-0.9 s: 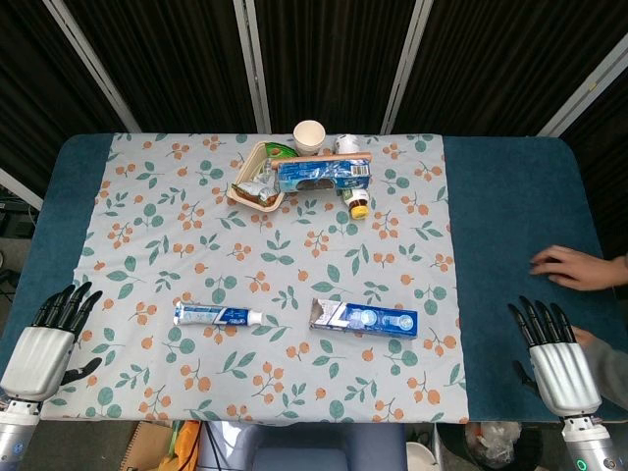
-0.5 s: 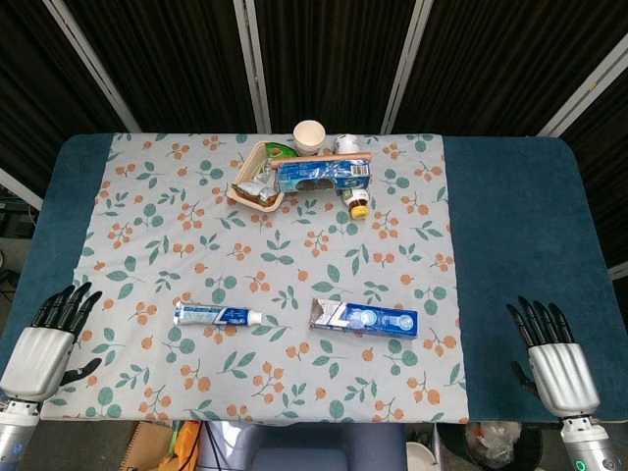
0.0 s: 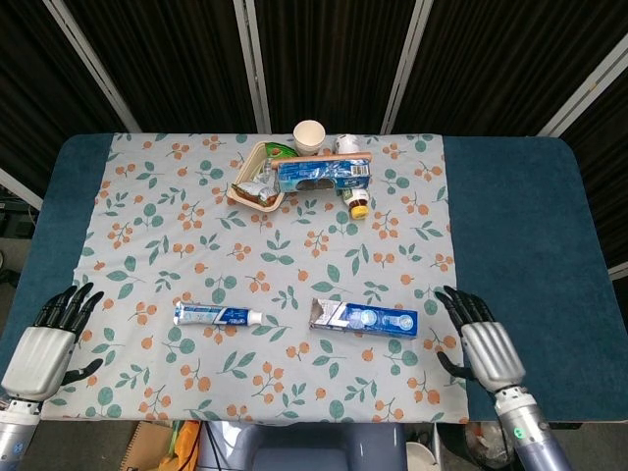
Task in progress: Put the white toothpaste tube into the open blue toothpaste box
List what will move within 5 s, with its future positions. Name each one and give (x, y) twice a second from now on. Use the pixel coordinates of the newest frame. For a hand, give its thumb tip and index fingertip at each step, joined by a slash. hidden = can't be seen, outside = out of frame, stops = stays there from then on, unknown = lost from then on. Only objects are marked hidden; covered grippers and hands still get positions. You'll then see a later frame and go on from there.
white and blue toothpaste tube: (217, 315) (217, 315) (217, 315) (217, 315) (217, 315) (217, 315) (217, 315) (215, 318) (221, 296) (254, 276) (284, 268)
blue toothpaste box: (364, 318) (364, 318) (364, 318) (364, 319) (363, 322) (370, 319) (379, 313) (384, 311) (389, 308) stops
left robot hand: (102, 361)/(103, 292) (101, 362)/(102, 292) (103, 362)/(104, 292) (108, 359)/(111, 292) (125, 341)/(135, 285) (165, 331)/(178, 287) (195, 331)/(208, 295) (198, 329)/(208, 302) (203, 306)/(215, 281) (232, 281)/(249, 259) (261, 270)/(280, 249)
right robot hand: (439, 353)/(436, 292) (352, 352)/(342, 295) (346, 341)/(338, 287) (350, 334)/(342, 292) (347, 333)/(342, 298) (353, 329)/(349, 296) (361, 323)/(358, 289) (365, 320)/(362, 286) (370, 317)/(368, 282) stops

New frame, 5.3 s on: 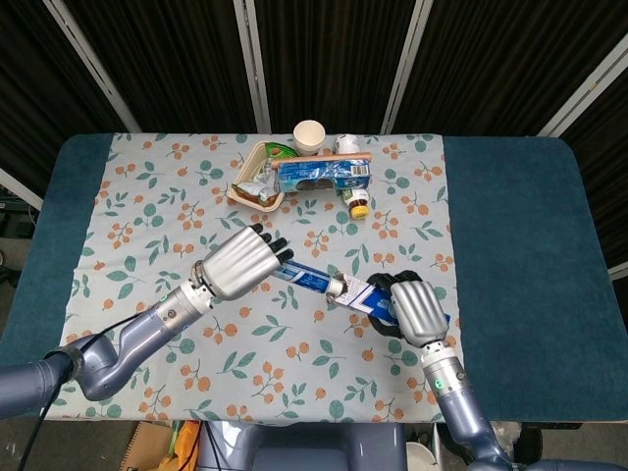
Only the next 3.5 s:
white and blue toothpaste tube: (295, 273) (342, 281) hidden hidden hidden hidden hidden hidden
blue toothpaste box: (389, 307) (383, 305) (387, 303) (402, 289) (423, 270) (434, 278) (416, 322) (385, 329)
left robot hand: (272, 274)/(291, 254) (318, 284)/(339, 264) (342, 278)/(373, 247) (310, 285)/(344, 252) (207, 309)/(231, 271) (144, 347)/(157, 303) (142, 354)/(153, 308) (141, 354)/(152, 308)
right robot hand: (370, 316)/(368, 281) (365, 311)/(367, 275) (370, 303)/(376, 266) (387, 288)/(402, 253) (417, 270)/(440, 239) (429, 278)/(455, 249) (407, 323)/(421, 289) (373, 337)/(376, 287)

